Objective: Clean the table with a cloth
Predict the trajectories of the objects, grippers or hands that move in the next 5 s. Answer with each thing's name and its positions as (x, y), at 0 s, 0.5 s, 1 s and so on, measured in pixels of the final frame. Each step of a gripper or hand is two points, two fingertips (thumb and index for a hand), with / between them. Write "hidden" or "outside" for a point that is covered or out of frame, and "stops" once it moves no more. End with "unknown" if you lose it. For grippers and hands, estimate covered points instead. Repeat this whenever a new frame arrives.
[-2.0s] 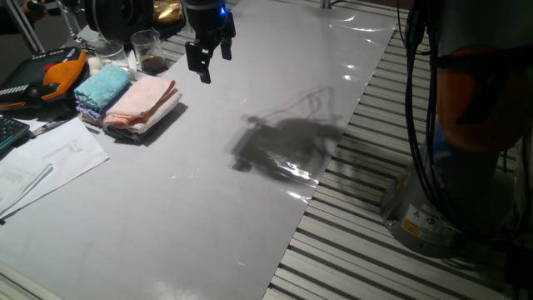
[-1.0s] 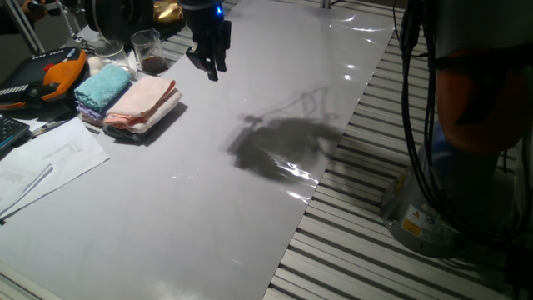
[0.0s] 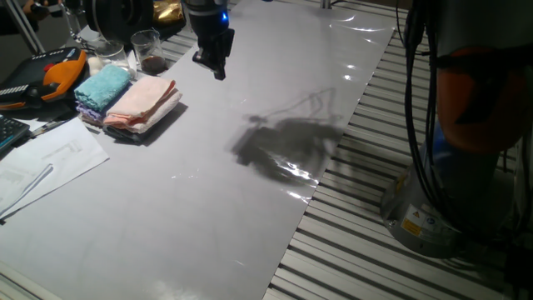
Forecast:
pink cloth: (141, 101) (141, 101) (161, 103) (173, 105) stops
white cloth: (147, 110) (147, 110) (167, 111) (178, 113) stops
dark gray cloth: (140, 119) (140, 119) (160, 121) (171, 121) stops
human hand: outside (107, 137)/(116, 99) (134, 137)/(146, 110) (121, 137)/(135, 118) (83, 133)/(100, 123) outside outside outside outside outside outside
gripper: (220, 77)/(220, 77) (227, 81)/(227, 81) (222, 86)/(222, 86) (216, 85)/(216, 85) (213, 86)/(213, 86) (202, 82)/(202, 82) (188, 77)/(188, 77) stops

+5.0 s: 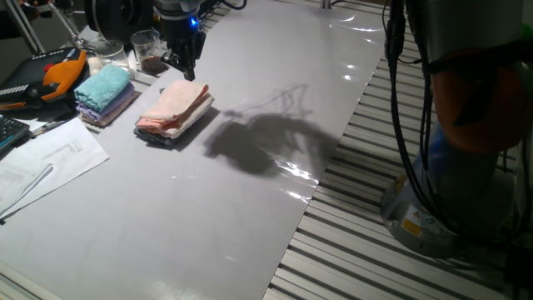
gripper: (189, 77)/(189, 77) (189, 77)/(189, 77) (186, 74)/(186, 74) (176, 78)/(176, 78) (173, 81)/(173, 81) (172, 76)/(172, 76) (174, 75)/(174, 75) (174, 75)/(174, 75) (174, 75)/(174, 75) (174, 75)/(174, 75) (170, 78)/(170, 78)

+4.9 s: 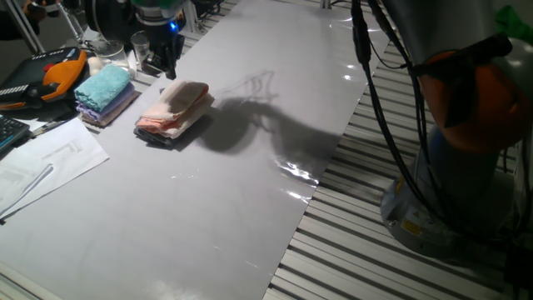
gripper: (171, 76)/(171, 76) (169, 88)/(169, 88) (164, 92)/(166, 90) (162, 98)/(173, 88) (159, 101)/(178, 83) (161, 104)/(181, 84) (162, 106)/(181, 86) (162, 108)/(180, 87) (163, 110)/(181, 90) (164, 114)/(182, 94) (165, 119)/(184, 99)

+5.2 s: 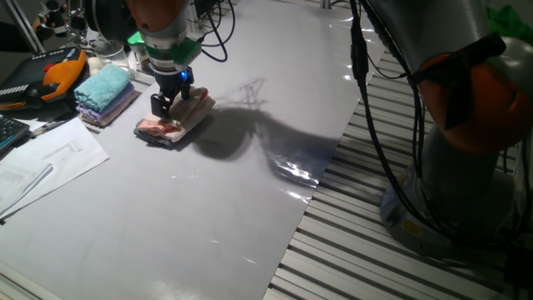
pink cloth: (173, 112) (173, 112) (172, 112) (172, 112) (172, 112) (172, 111) (172, 107) (170, 101) (168, 95) (161, 86) (157, 87)
white cloth: (181, 116) (181, 116) (181, 116) (182, 115) (182, 115) (182, 114) (182, 110) (179, 105) (177, 99) (171, 90) (168, 91)
gripper: (165, 119)/(184, 100) (168, 119)/(183, 103) (168, 118)/(182, 103) (170, 117)/(180, 106) (173, 115)/(180, 107) (175, 113)/(179, 109) (173, 107)/(177, 102) (171, 99)/(176, 95) (169, 94)/(173, 89) (161, 85)/(166, 80) (159, 85)/(164, 80)

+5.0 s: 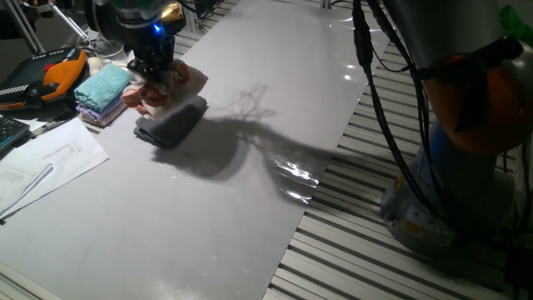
pink cloth: (157, 87) (157, 91) (156, 93) (156, 93) (157, 94) (157, 107) (159, 120) (160, 122) (160, 122) (161, 123) (164, 130)
white cloth: (168, 91) (167, 95) (167, 97) (167, 97) (168, 98) (169, 111) (171, 124) (171, 125) (172, 125) (173, 126) (175, 133)
gripper: (159, 85)/(164, 80) (157, 89)/(163, 84) (157, 90)/(163, 85) (157, 90)/(163, 86) (158, 90)/(163, 86) (159, 103)/(165, 99) (162, 117)/(167, 112) (162, 119)/(168, 114) (163, 118)/(168, 113) (165, 118)/(170, 113) (165, 127)/(170, 122)

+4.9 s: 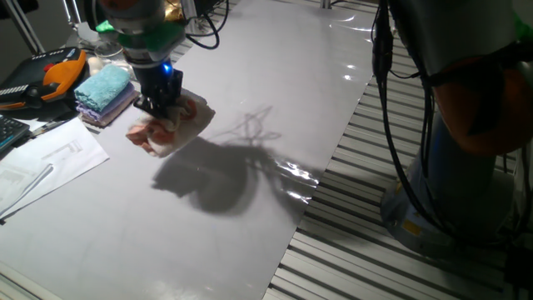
pink cloth: (163, 125) (165, 146) (168, 156) (174, 159) (182, 160) (190, 159) (193, 165) (192, 169) (186, 170) (179, 172) (170, 175)
white cloth: (175, 127) (176, 148) (178, 158) (184, 160) (192, 161) (200, 161) (203, 167) (200, 171) (195, 172) (189, 174) (180, 177)
gripper: (165, 120)/(170, 115) (165, 138)/(171, 132) (168, 150)/(173, 144) (173, 153)/(178, 147) (180, 153)/(184, 148) (189, 153)/(193, 148) (195, 160)/(199, 154) (192, 165)/(197, 160) (187, 167)/(192, 162) (181, 167)/(186, 162) (171, 172)/(177, 166)

